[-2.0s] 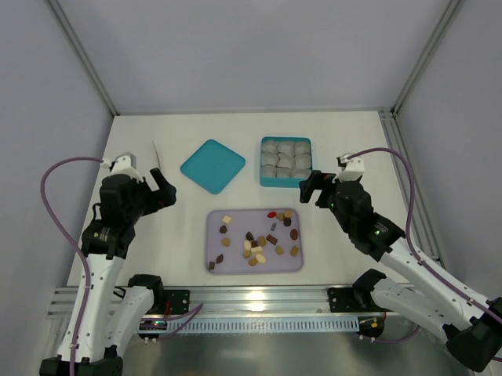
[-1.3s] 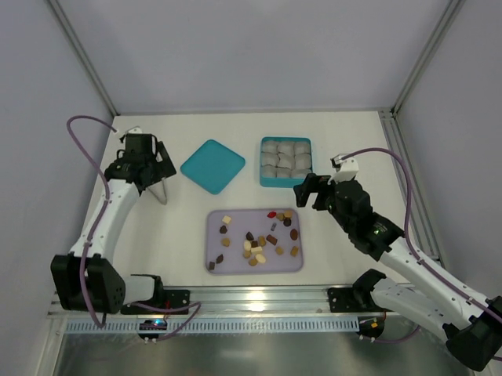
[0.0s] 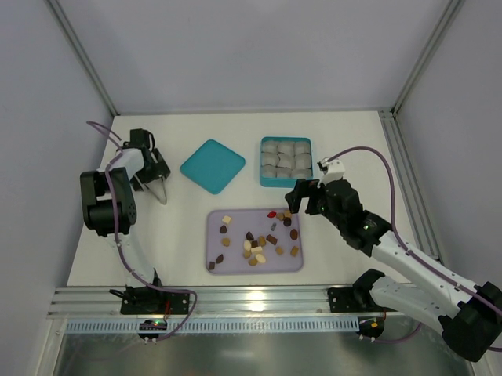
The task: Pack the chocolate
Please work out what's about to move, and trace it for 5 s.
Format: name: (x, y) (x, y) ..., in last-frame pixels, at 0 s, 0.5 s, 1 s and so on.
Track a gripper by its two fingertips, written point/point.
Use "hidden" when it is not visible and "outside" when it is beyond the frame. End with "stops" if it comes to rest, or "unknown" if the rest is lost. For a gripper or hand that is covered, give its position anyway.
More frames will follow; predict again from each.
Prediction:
metal tongs: (152, 175) (152, 176) (153, 172) (154, 160) (164, 166) (181, 182) (203, 214) (217, 230) (230, 243) (232, 246) (232, 247)
robot's left gripper: (144, 190)/(164, 178) (147, 186)/(161, 178) (151, 180)/(162, 173) (149, 177)/(162, 171) (154, 177)/(168, 172) (175, 184)/(188, 182) (197, 217)/(209, 218) (212, 238)/(224, 241) (223, 244)/(235, 248) (224, 247)/(235, 251) (227, 248)/(235, 251)

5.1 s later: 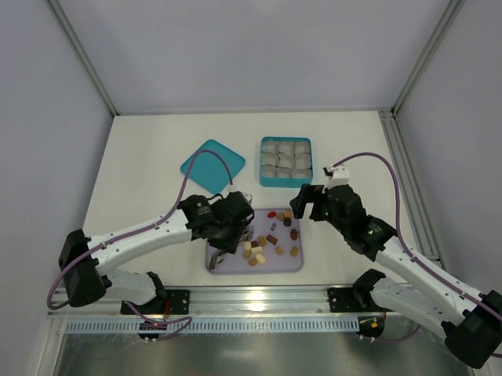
metal tongs: (232, 248) (238, 235) (248, 200) (257, 149) (262, 149) (264, 151) (265, 151) (265, 151) (260, 169) (250, 222) (250, 246)
dark teardrop chocolate: (249, 234) (254, 222) (260, 209) hidden hidden hidden hidden hidden hidden (271, 146) (271, 146)
robot's left gripper: (228, 248)/(234, 250) (233, 240)/(240, 242) (244, 202)/(250, 204) (254, 151)/(260, 152) (258, 153)/(264, 154) (259, 154)/(265, 155) (259, 153)/(267, 155) (260, 152)/(268, 154) (256, 170)/(265, 173) (241, 224)/(250, 230) (242, 247)/(251, 254)
robot's right gripper: (292, 201)/(318, 200) (293, 202)/(319, 201) (295, 201)/(322, 199) (297, 196)/(323, 196) (299, 199)/(326, 198) (298, 199)/(325, 198) (298, 200)/(325, 199) (298, 200)/(325, 199) (299, 200)/(326, 199) (300, 202)/(327, 202) (301, 205)/(328, 205)

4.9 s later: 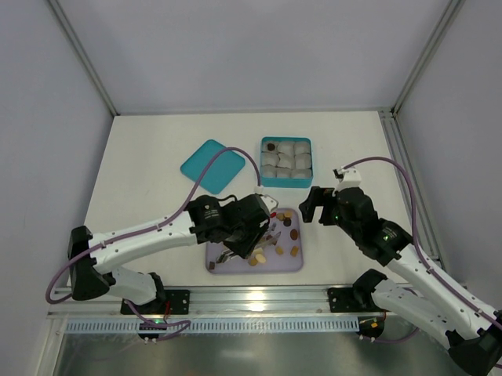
metal tongs: (249, 245) (252, 248) (254, 247) (254, 247) (257, 240) (261, 218) (269, 173) (274, 155) (276, 154) stops
brown rectangular chocolate: (271, 239) (271, 239) (271, 239) (271, 238) hidden (279, 195) hidden hidden hidden hidden hidden
robot's left gripper: (242, 246)/(250, 252) (243, 248)/(252, 255) (245, 247)/(254, 254) (246, 246)/(255, 253) (250, 242)/(257, 248) (250, 229)/(257, 234) (263, 175)/(271, 178) (267, 158)/(274, 160) (270, 154)/(278, 157) (270, 158)/(279, 161) (273, 156)/(283, 159)

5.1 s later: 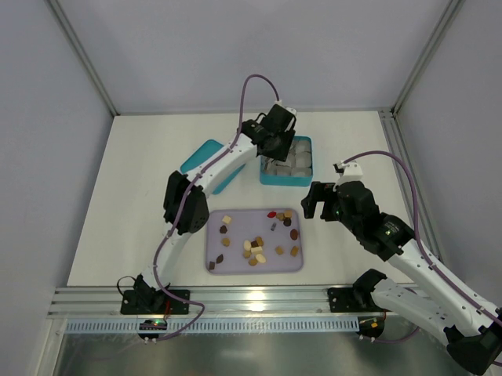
metal tongs: (278, 152) (273, 147) (263, 200) (262, 241) (270, 257) (271, 259) (273, 255) (279, 213) (287, 160) (290, 156) (291, 156)
robot's left gripper: (273, 155)/(284, 158) (267, 150)/(277, 153) (254, 205)/(264, 210) (255, 244)/(265, 251) (262, 257)/(272, 265) (265, 259)/(275, 267) (269, 259)/(274, 263) (275, 211)/(281, 214) (284, 162)/(289, 164) (288, 157)/(293, 159) (288, 158)/(294, 160)
robot's right gripper: (303, 201)/(331, 200) (304, 201)/(332, 200) (304, 203)/(332, 202) (304, 205)/(331, 205) (305, 207)/(333, 206) (306, 207)/(333, 207) (306, 207)/(333, 207) (307, 207)/(334, 207) (316, 201)/(344, 201) (324, 203)/(354, 204) (325, 203)/(355, 204)

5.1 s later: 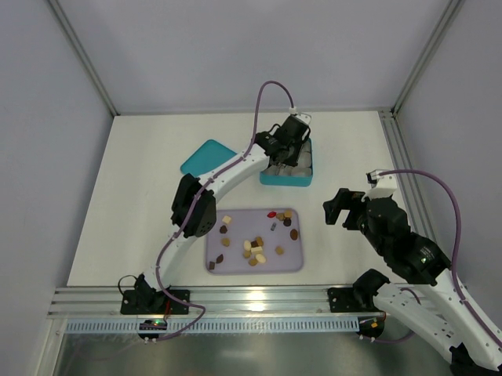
metal tongs: (291, 156) (291, 155) (285, 166) (266, 205) (255, 243) (257, 253) (258, 256) (259, 256) (263, 239) (269, 181) (267, 164)
robot's left gripper: (288, 158)/(294, 160) (286, 157)/(294, 160) (286, 145)/(294, 147) (260, 194)/(268, 198) (247, 243)/(256, 250) (248, 254)/(257, 263) (250, 257)/(258, 265) (252, 258)/(258, 264) (257, 242)/(263, 247) (264, 189)/(271, 192) (260, 166)/(266, 169)
robot's right gripper: (325, 203)/(355, 204) (325, 203)/(355, 205) (325, 203)/(354, 205) (318, 203)/(347, 204) (312, 204)/(340, 205) stops

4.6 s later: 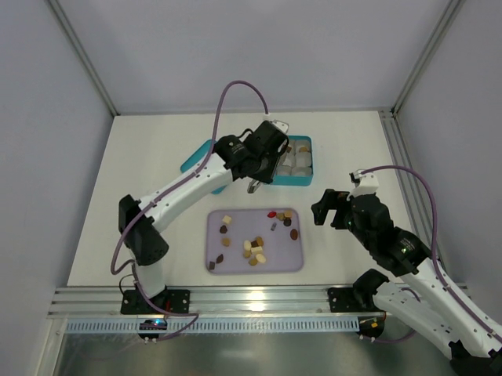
metal tongs: (268, 167) (266, 163) (265, 162) (265, 162) (270, 168) (275, 196) (277, 230) (279, 238) (280, 242) (277, 247) (277, 248)
robot's left gripper: (263, 174)/(269, 177) (260, 166)/(266, 168) (259, 164)/(266, 167) (257, 164)/(266, 167) (262, 166)/(272, 170) (268, 209)/(278, 215) (269, 236)/(279, 243) (272, 242)/(282, 249) (273, 246)/(283, 252) (269, 249)/(279, 255) (269, 250)/(279, 256)

